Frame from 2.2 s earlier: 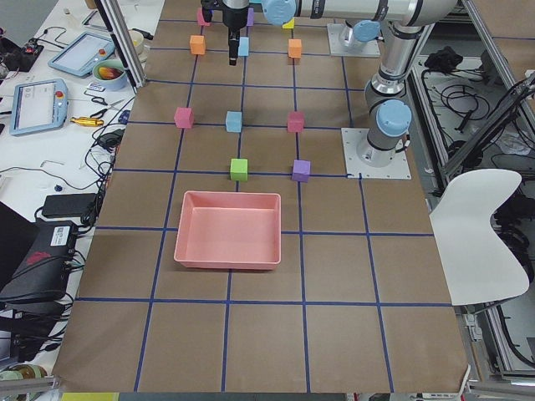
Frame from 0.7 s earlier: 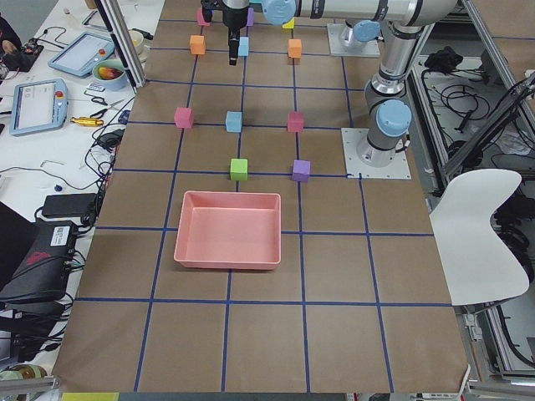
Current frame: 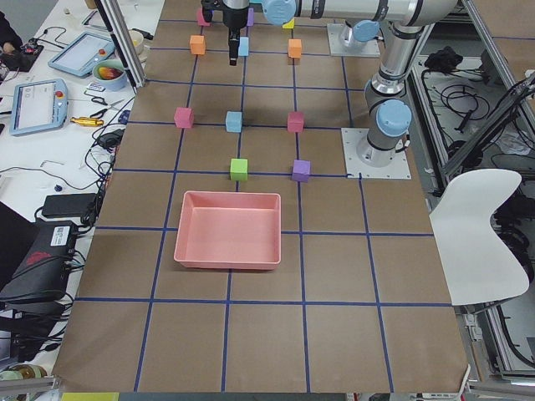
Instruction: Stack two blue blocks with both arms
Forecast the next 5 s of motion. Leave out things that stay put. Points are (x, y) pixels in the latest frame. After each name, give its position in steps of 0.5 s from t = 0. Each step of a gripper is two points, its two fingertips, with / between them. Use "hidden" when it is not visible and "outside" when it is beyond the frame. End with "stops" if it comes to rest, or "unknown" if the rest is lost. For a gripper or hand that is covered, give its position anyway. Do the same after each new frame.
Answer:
light blue block: (242, 46) (242, 46) (242, 46) (242, 46) (244, 48) (247, 50) (250, 52) (254, 62) (258, 73) (260, 80) hidden
left gripper: (232, 65)/(233, 55) (232, 65)/(233, 55) (232, 65)/(233, 55) (232, 65)/(233, 55) (232, 65)/(233, 55) (232, 65)/(233, 55) (232, 65)/(233, 55) (233, 66)/(234, 56) (234, 66)/(234, 56) (235, 75)/(235, 65) (234, 99)/(234, 89)
right gripper: outside outside (242, 48)/(242, 40) (241, 49)/(242, 41) (242, 50)/(243, 43) (245, 52)/(246, 45) (248, 54)/(249, 47) (251, 64)/(252, 56) (254, 75)/(255, 67) (255, 77)/(256, 69) (250, 64)/(251, 56)

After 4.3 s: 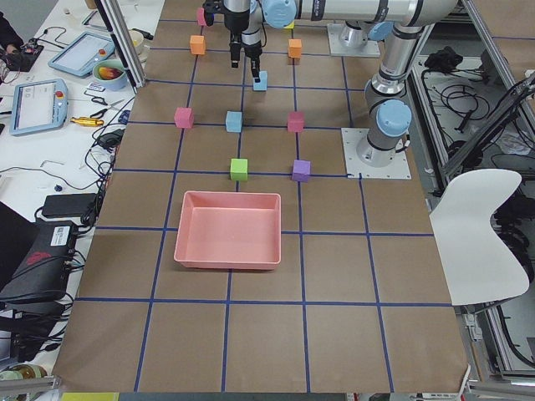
light blue block: (234, 121) (234, 121) (234, 121) (234, 119) (235, 116) (235, 113) (247, 86) (253, 72) (256, 69) stops
left gripper: (235, 67)/(235, 57) (234, 90)/(235, 80) (233, 114)/(234, 104) (234, 119)/(235, 109) (234, 117)/(235, 108) (235, 116)/(236, 108) (248, 89)/(247, 81) (255, 76)/(254, 68) (259, 72)/(257, 65) stops
right gripper: (257, 82)/(257, 74) (252, 68)/(253, 60) (247, 55)/(248, 47) outside outside outside outside outside outside outside outside

